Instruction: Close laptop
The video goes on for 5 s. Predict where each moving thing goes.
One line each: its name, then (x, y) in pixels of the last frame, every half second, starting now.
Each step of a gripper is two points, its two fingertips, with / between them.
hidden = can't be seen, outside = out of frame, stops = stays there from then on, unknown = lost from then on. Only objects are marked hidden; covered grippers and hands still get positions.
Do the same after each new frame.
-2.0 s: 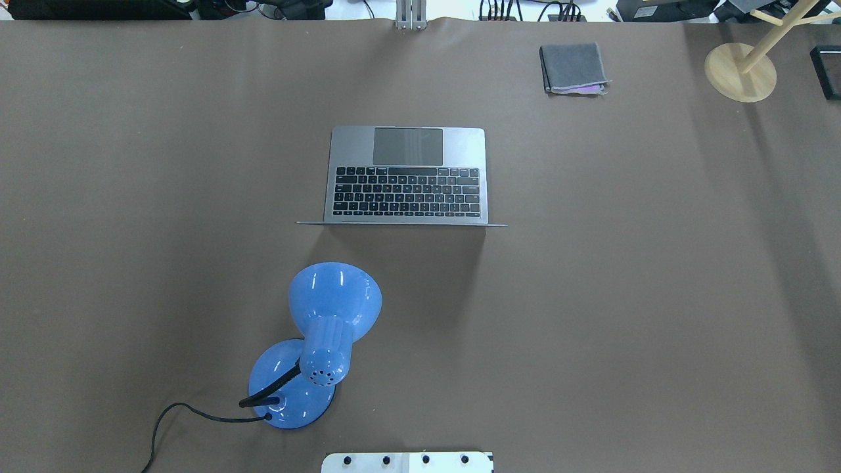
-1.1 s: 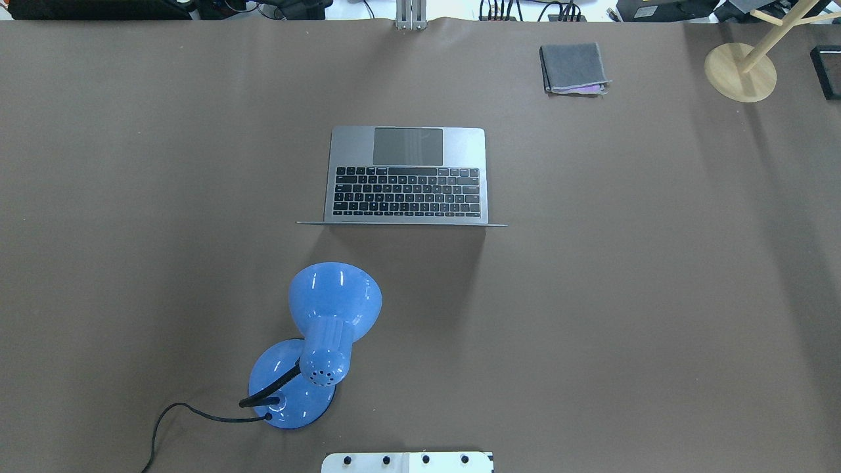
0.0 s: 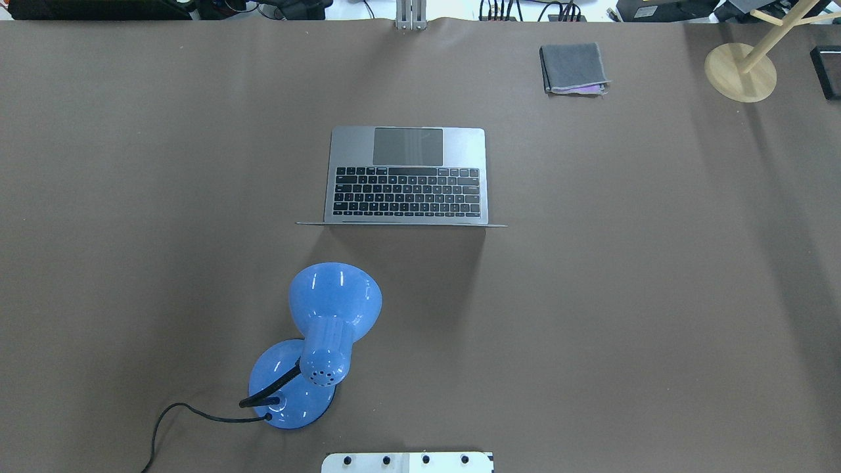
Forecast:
robot's left gripper: outside outside outside/(4, 188) (113, 236)/(163, 227) (223, 251)/(237, 249) (279, 266)/(279, 266) (304, 258)/(304, 258) (315, 254)/(315, 254) (320, 244)/(320, 244) (324, 227)/(324, 227) (329, 197)/(329, 197)
robot's right gripper: outside outside (807, 224)/outside (654, 250)/(695, 251) (580, 288)/(584, 289) (538, 303)/(538, 303) (500, 260)/(500, 260) (489, 255)/(489, 255) (483, 248)/(483, 248) (480, 223)/(480, 223) (477, 188)/(477, 188)

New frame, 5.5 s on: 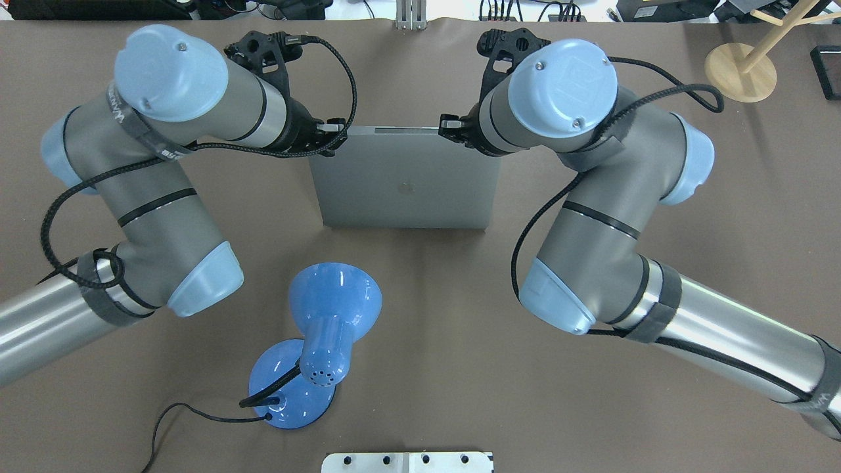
robot's left gripper: (331, 151)/(331, 151) (335, 122)/(335, 122) (336, 122)/(336, 122) (339, 128)/(339, 128) (332, 129)/(332, 129) (229, 118)/(229, 118) (30, 139)/(32, 140) outside outside outside outside
robot's right gripper: (469, 142)/(469, 142) (457, 116)/(457, 116) (451, 120)/(451, 120) (451, 133)/(451, 133) (459, 134)/(459, 134) (571, 116)/(571, 116) (774, 151)/(774, 151) outside outside outside outside

